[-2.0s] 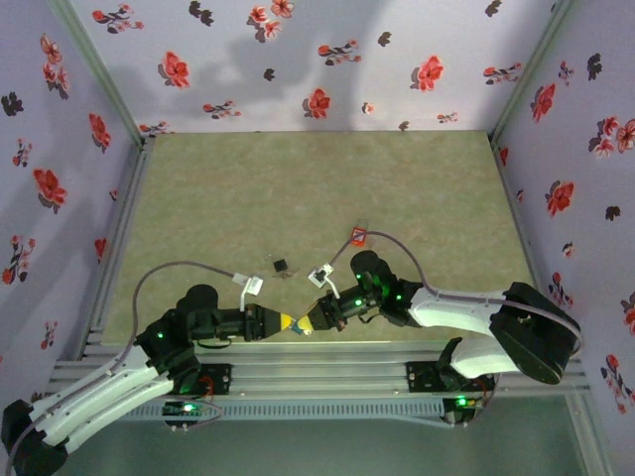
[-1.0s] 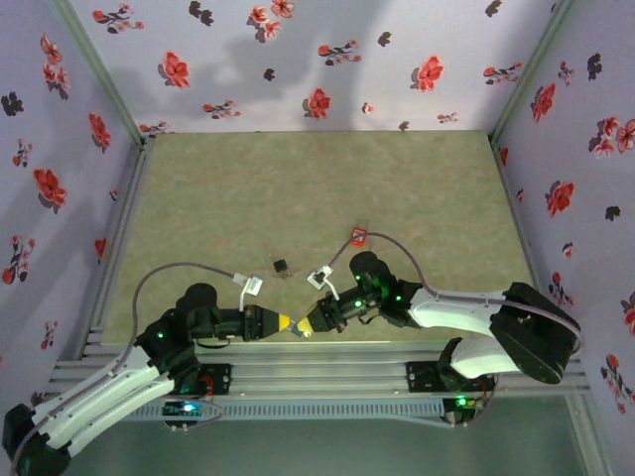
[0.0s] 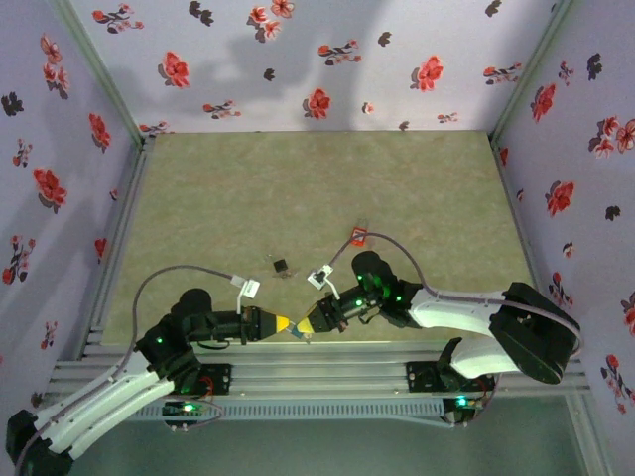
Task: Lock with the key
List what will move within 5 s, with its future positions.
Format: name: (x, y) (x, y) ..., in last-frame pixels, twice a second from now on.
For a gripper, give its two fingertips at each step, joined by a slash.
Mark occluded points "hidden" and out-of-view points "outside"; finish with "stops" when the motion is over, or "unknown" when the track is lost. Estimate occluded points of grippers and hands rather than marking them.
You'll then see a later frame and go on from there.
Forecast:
blue padlock: (295, 330) (296, 333) (298, 333) (298, 333) (298, 326) (298, 320) (299, 315) (293, 300) (303, 291) (322, 276) (331, 268)
small silver key: (306, 336) (307, 338) (308, 338) (309, 337) (308, 331) (308, 325) (309, 320) (303, 304) (313, 295) (331, 280) (341, 273)
robot's left gripper: (288, 321)/(288, 322) (290, 325)/(290, 325) (292, 327)/(292, 327) (293, 326)/(294, 326) (292, 319)/(292, 319) (292, 313)/(292, 313) (291, 309)/(291, 309) (285, 296)/(285, 296) (294, 285)/(294, 285) (315, 269)/(315, 268) (325, 262)/(325, 261)
robot's right gripper: (300, 327)/(300, 327) (301, 329)/(301, 329) (301, 329)/(301, 329) (302, 328)/(302, 328) (301, 323)/(301, 323) (297, 319)/(297, 316) (303, 303)/(307, 295) (321, 283)/(335, 272) (348, 270)/(369, 267) (359, 276)/(376, 275) (353, 278)/(364, 278)

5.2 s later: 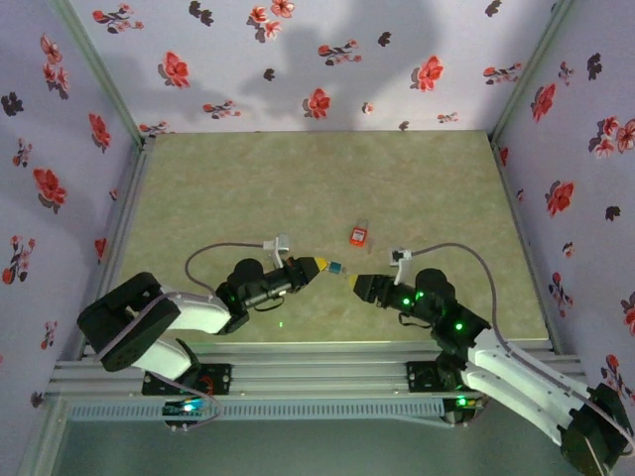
robot's right gripper: (351, 277)/(360, 278) (350, 275)/(357, 275) (357, 266)/(364, 267) (357, 266)/(363, 267) (359, 266)/(365, 267) (361, 266)/(366, 267) (358, 268)/(362, 269) (350, 272)/(354, 274) (347, 276)/(351, 277) stops

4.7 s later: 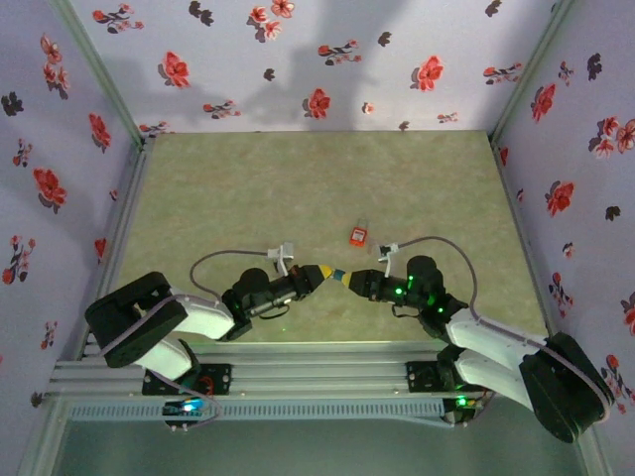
blue padlock: (337, 274) (337, 274) (337, 274) (337, 273) (335, 276) (332, 275) (328, 272) (328, 277) (329, 284) (334, 287) (337, 286)
small silver key: (346, 279) (346, 278) (346, 278) (346, 277) (345, 279) (344, 279) (343, 277) (351, 273) (361, 268) (368, 266) (368, 266)
robot's left gripper: (331, 270)/(331, 270) (331, 270)/(331, 270) (330, 269)/(331, 269) (330, 269)/(330, 269) (328, 271)/(328, 270) (325, 270)/(325, 270) (320, 266)/(320, 266) (318, 269)/(318, 269) (318, 277)/(318, 277) (327, 282)/(327, 282) (335, 273)/(336, 273)
robot's right gripper: (344, 278)/(348, 279) (346, 277)/(348, 277) (347, 276)/(348, 276) (348, 276)/(348, 276) (348, 277)/(348, 277) (348, 278)/(348, 278) (348, 277)/(348, 277) (353, 274)/(353, 274) (363, 268)/(363, 268) (370, 268)/(370, 268) (371, 267)/(371, 267)

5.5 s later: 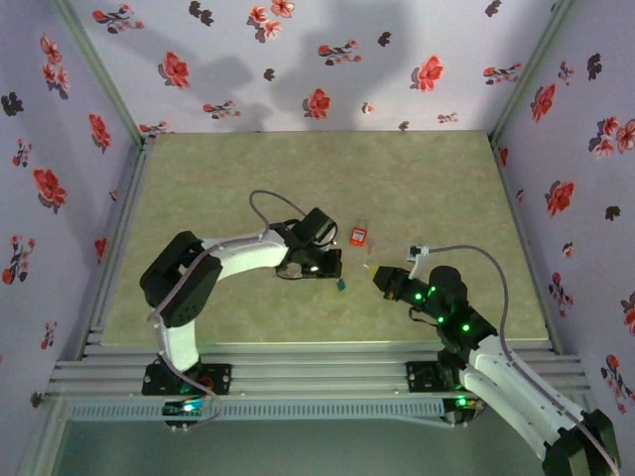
small silver key: (368, 267) (368, 267) (368, 267) (367, 268) (367, 269) (367, 270) (366, 272) (365, 277) (364, 280) hidden hidden
robot's left gripper: (339, 274)/(339, 274) (345, 268)/(345, 268) (342, 266)/(343, 266) (338, 266)/(342, 266) (337, 261)/(342, 262) (333, 249)/(342, 250) (287, 199)/(312, 203) (229, 199)/(267, 202) (209, 197)/(249, 200) stops
robot's right gripper: (372, 268)/(372, 268) (372, 268)/(372, 268) (372, 268)/(372, 268) (371, 269)/(371, 269) (371, 269)/(371, 269) (371, 270)/(371, 270) (370, 273)/(370, 273) (366, 280)/(366, 280) (368, 281)/(368, 281) (374, 273)/(374, 273) (372, 271)/(372, 271)

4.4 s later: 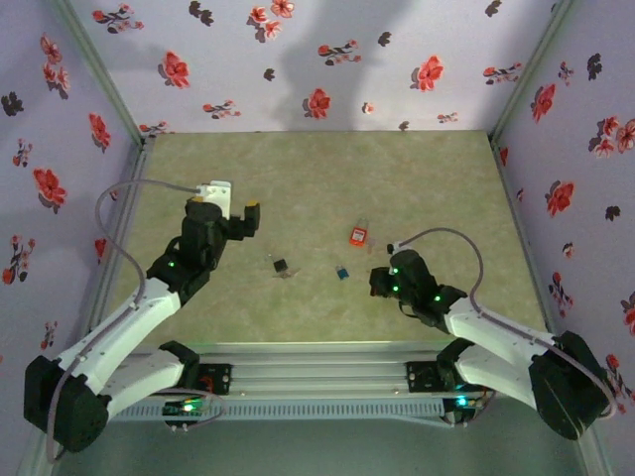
robot's left gripper: (209, 198)/(249, 201) (207, 195)/(248, 198) (207, 195)/(247, 198) (206, 195)/(247, 198) (206, 195)/(247, 198) (206, 195)/(247, 198) (206, 195)/(247, 198) (206, 195)/(247, 198) (199, 195)/(241, 196) (173, 199)/(217, 194) (166, 199)/(211, 191)
robot's right gripper: (374, 274)/(374, 274) (373, 272)/(373, 272) (364, 272)/(364, 272) (354, 266)/(354, 266) (349, 264)/(349, 264) (348, 264)/(349, 264) (347, 264)/(350, 264) (340, 255)/(360, 256) (308, 261)/(339, 254) (284, 269)/(312, 259) (273, 267)/(296, 258)

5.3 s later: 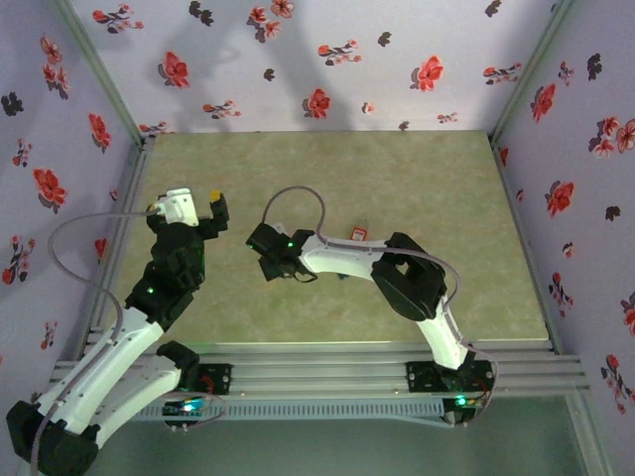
bunch of keys on a ring: (286, 275) (286, 275) (286, 275) hidden hidden hidden hidden hidden (312, 286) hidden hidden
robot's left gripper: (166, 199)/(210, 191) (165, 198)/(210, 190) (165, 198)/(210, 190) (166, 198)/(210, 190) (166, 198)/(210, 190) (169, 198)/(213, 191) (187, 202)/(229, 198) (207, 221)/(245, 211) (233, 267)/(261, 249) (256, 275)/(276, 253) (271, 271)/(284, 254)
robot's right gripper: (272, 268)/(291, 260) (272, 271)/(288, 264) (273, 270)/(285, 263) (274, 270)/(283, 265) (280, 275)/(289, 270) (288, 279)/(297, 274) (296, 279)/(304, 275) (300, 272)/(308, 268) stops

